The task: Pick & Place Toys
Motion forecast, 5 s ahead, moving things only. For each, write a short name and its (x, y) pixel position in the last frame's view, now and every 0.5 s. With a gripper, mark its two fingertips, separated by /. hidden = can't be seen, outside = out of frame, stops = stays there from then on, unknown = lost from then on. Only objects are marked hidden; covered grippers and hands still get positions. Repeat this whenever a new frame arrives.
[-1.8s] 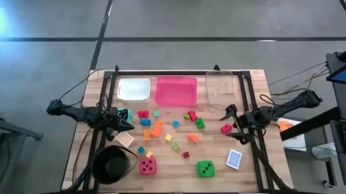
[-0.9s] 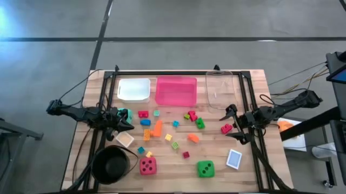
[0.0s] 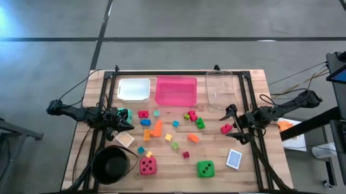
robot's left gripper: (134, 129)/(134, 129) (134, 129)/(134, 129) (133, 125)/(133, 125) (135, 112)/(135, 112) (141, 114)/(141, 114) (150, 119)/(151, 121) (153, 121)/(159, 124) (157, 122)/(163, 126) (156, 121)/(162, 124) (154, 121)/(160, 124) (157, 126)/(162, 129)
robot's right gripper: (226, 135)/(220, 121) (221, 127)/(216, 114) (216, 113)/(216, 107) (215, 116)/(216, 111) (215, 117)/(216, 110) (215, 117)/(216, 110) (215, 117)/(216, 109) (216, 121)/(216, 113) stops

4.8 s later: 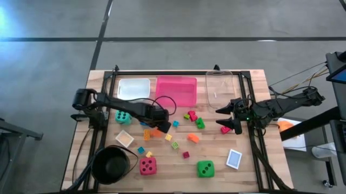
orange L-shaped block: (157, 129) (156, 129) (155, 130) (153, 120) (140, 94) (130, 90) (128, 92) stops
robot's left gripper: (156, 125)/(162, 127) (156, 128)/(161, 131) (157, 129)/(161, 131) (160, 117)/(164, 119) (137, 88)/(142, 88) (128, 90)/(133, 90) (126, 88)/(131, 88) (127, 93)/(131, 93) (125, 93)/(134, 94) (132, 91)/(141, 96) (142, 103)/(147, 112)

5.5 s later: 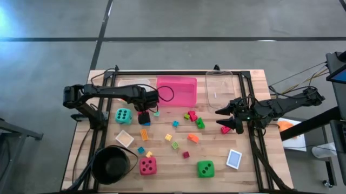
pink block: (143, 114) (143, 114) (143, 114) (143, 114) (148, 109) hidden (132, 93) (132, 95) (133, 97) stops
robot's left gripper: (144, 107)/(146, 116) (144, 110)/(144, 119) (142, 111)/(143, 119) (142, 113)/(143, 118) (147, 107)/(149, 112) (136, 91)/(141, 92) (132, 95)/(137, 96) (132, 96)/(137, 97) (133, 98)/(138, 99) (131, 97)/(139, 99) (131, 95)/(140, 98)

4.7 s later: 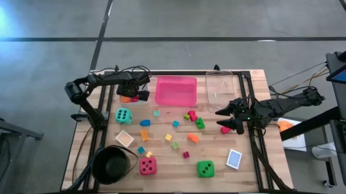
blue block: (145, 123) (145, 123) (145, 123) (145, 123) (145, 123) (145, 123) (146, 122) hidden hidden hidden (125, 99)
robot's left gripper: (130, 97)/(139, 99) (135, 92)/(143, 97) (145, 113)/(148, 123) (146, 118)/(148, 127) (146, 120)/(148, 127) (146, 121)/(147, 127) (147, 122)/(148, 126) (151, 108)/(153, 111) (131, 92)/(135, 92) (124, 97)/(129, 97) (123, 98)/(127, 98)

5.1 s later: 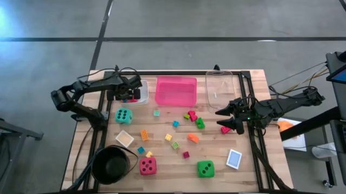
yellow-orange rectangular block: (144, 135) (144, 135) (144, 135) (144, 135) (144, 135) (144, 135) (144, 135) (144, 135) (146, 133) (142, 115) (134, 92)
robot's left gripper: (123, 98)/(127, 98) (121, 99)/(130, 98) (122, 96)/(135, 98) (133, 103)/(145, 108) (140, 125)/(145, 137) (136, 133)/(147, 140) (139, 135)/(152, 139) (141, 134)/(150, 135) (145, 134)/(149, 135) (146, 111)/(150, 112) (130, 89)/(134, 89)

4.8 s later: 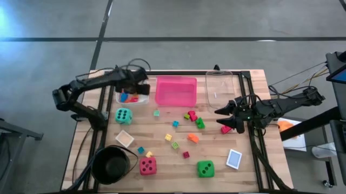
robot's left gripper: (134, 91)/(138, 92) (129, 91)/(133, 92) (131, 93)/(136, 94) (131, 95)/(135, 95) (130, 94)/(136, 96) (129, 94)/(138, 96) (133, 88)/(141, 91) (148, 95)/(155, 100) (158, 107)/(163, 114) stops
robot's right gripper: (216, 121)/(215, 113) (216, 119)/(215, 111) (216, 118)/(215, 111) (216, 118)/(215, 111) (216, 118)/(215, 111) (216, 118)/(215, 111) (216, 117)/(215, 111) (216, 124)/(214, 120) (210, 128)/(211, 129) (213, 133)/(221, 132) (223, 144)/(235, 143)

